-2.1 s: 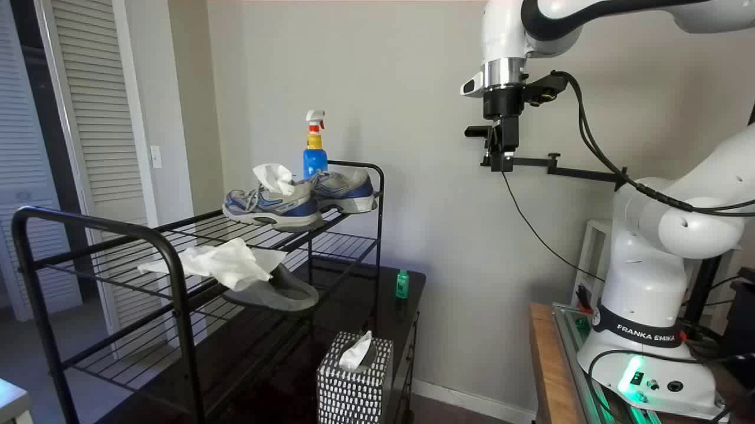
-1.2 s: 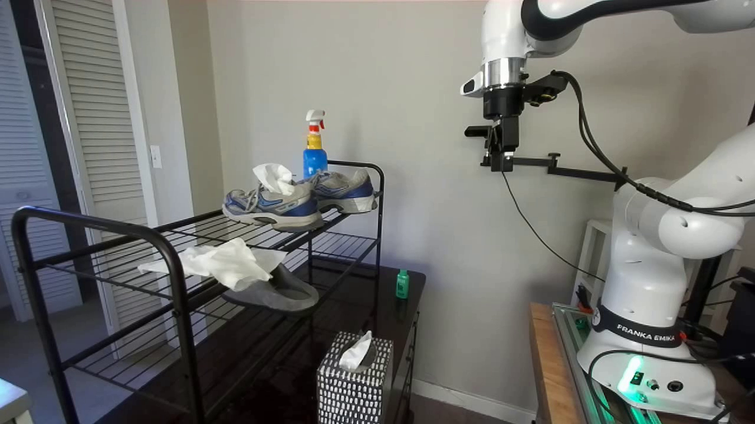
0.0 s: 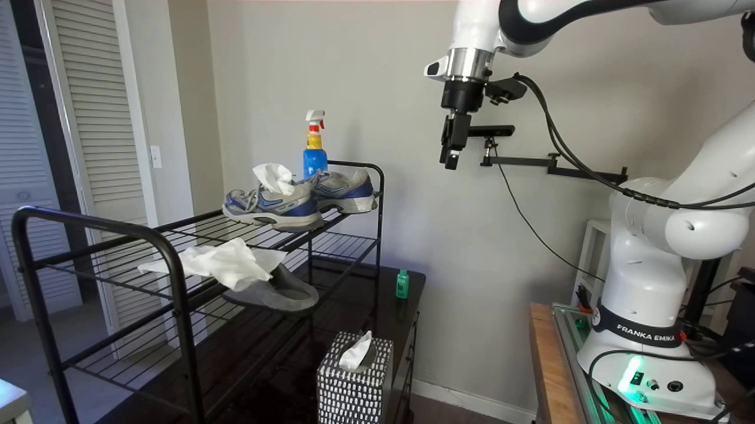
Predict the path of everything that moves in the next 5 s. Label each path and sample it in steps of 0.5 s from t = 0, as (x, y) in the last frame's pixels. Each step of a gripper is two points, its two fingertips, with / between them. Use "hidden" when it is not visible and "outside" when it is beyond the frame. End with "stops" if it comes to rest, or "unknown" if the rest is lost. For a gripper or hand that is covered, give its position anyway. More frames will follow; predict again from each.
gripper: (444, 163)/(449, 169) (405, 158)/(408, 165) (376, 162)/(377, 169) (376, 161)/(377, 168) (365, 183)/(377, 193) (333, 231)/(359, 251) (274, 232)/(295, 257) (260, 230)/(275, 256) (253, 208)/(248, 234) (240, 192)/(229, 215) (259, 165)/(245, 187)

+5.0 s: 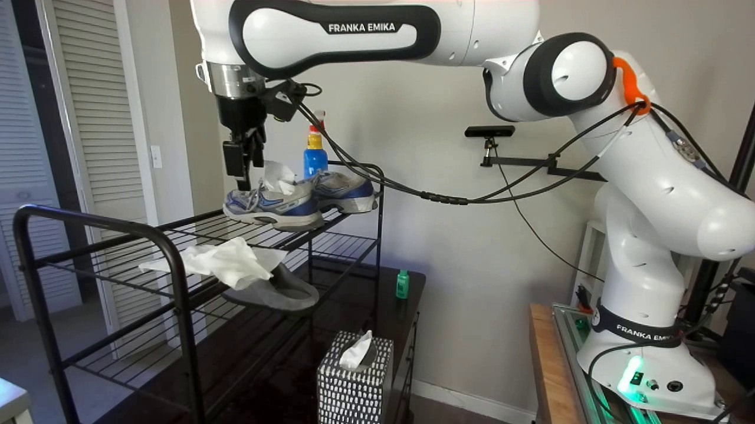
gripper: (259, 165)/(245, 187) (281, 154)/(268, 175) (292, 153)/(279, 175) (310, 155)/(299, 176) (311, 156)/(298, 177) (327, 158)/(315, 180) (338, 158)/(330, 180) (338, 158)/(329, 180) (321, 167)/(312, 188) (315, 182)/(306, 202) (311, 180)/(302, 202)

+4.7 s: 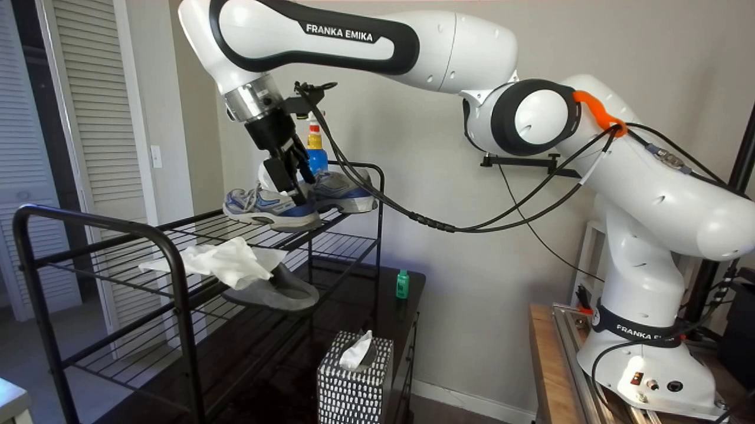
grey and blue sneaker stuffed with tissue: (274, 208) (274, 208) (274, 208) (274, 208) (275, 208) (281, 198) (292, 173) (305, 156) (318, 140) (339, 121) (376, 112)
gripper: (313, 183)/(303, 203) (311, 177)/(303, 202) (304, 187)/(297, 213) (302, 192)/(295, 214) (304, 194)/(300, 206) (308, 191)/(308, 195) (316, 155)/(318, 159) (325, 126)/(327, 129) (328, 127)/(329, 130) (362, 103)/(363, 105) (398, 93)/(399, 93)

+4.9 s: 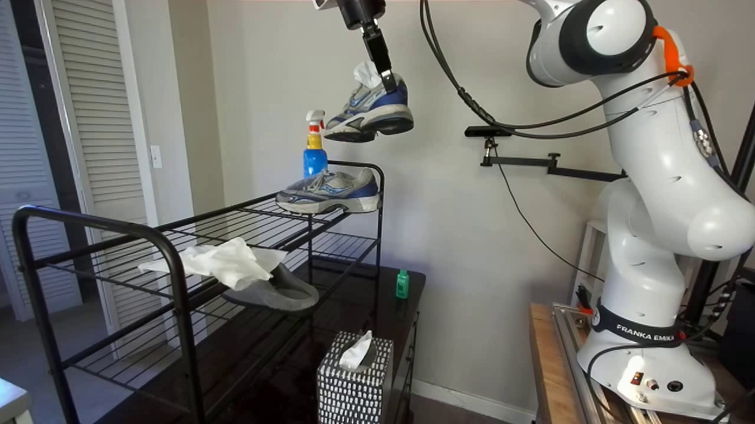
grey and blue sneaker stuffed with tissue: (372, 111) (404, 121) (426, 120) (431, 132) (460, 151) (486, 171) (484, 199) (478, 215) (471, 223) (450, 238) (429, 252)
gripper: (394, 91)/(394, 92) (426, 97)/(429, 98) (450, 94)/(454, 95) (454, 107)/(459, 108) (487, 118)/(495, 119) (511, 136)/(520, 136) (514, 163)/(524, 161) (505, 181)/(515, 180) (498, 187)/(507, 186) (466, 205)/(475, 206) (452, 224)/(460, 225)

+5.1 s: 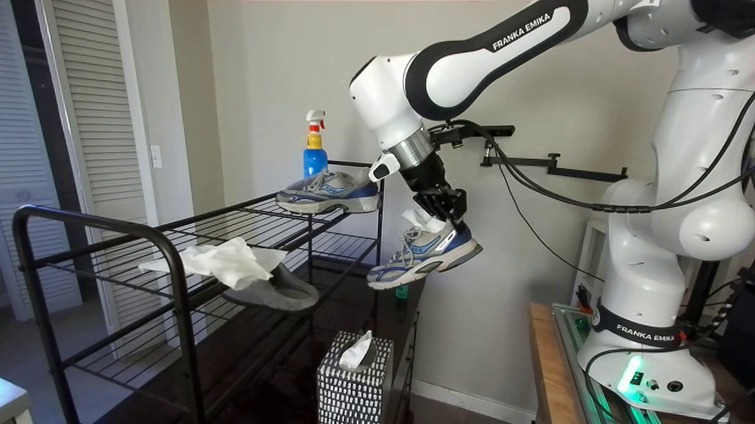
grey and blue sneaker stuffed with tissue: (426, 256) (416, 262) (408, 259) (406, 259) (395, 266) (383, 268) (376, 258) (367, 260) (357, 262) (347, 265) (345, 265)
gripper: (452, 228)/(460, 230) (444, 244)/(449, 247) (434, 244)/(437, 249) (432, 245)/(435, 249) (421, 254)/(424, 259) (410, 261)/(412, 267) (403, 254)/(404, 261) (398, 255)/(399, 262) (388, 260)/(391, 268) (377, 261)/(380, 269) (375, 264)/(378, 272)

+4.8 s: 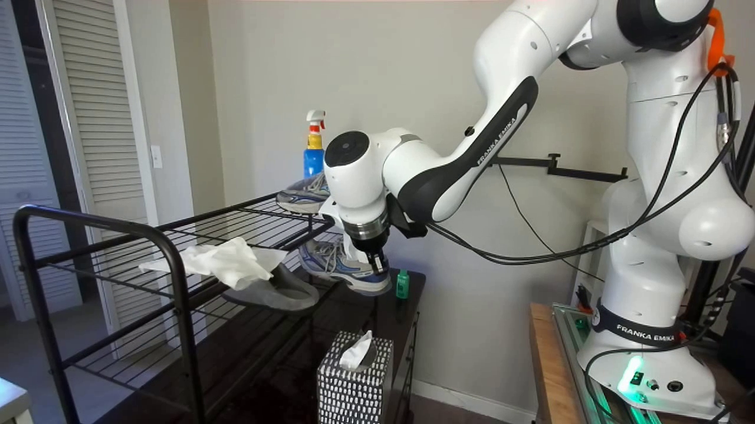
grey and blue sneaker stuffed with tissue: (346, 266) (343, 264) (334, 254) (325, 253) (320, 259) (320, 264) stops
gripper: (375, 264)/(378, 272) (372, 261)/(374, 269) (360, 252)/(362, 259) (351, 253)/(352, 260) (347, 258)/(348, 266) (345, 256)/(347, 269) (344, 249)/(347, 277) (343, 240)/(344, 270) (352, 229)/(351, 258) (370, 241)/(370, 266) (376, 245)/(377, 268)

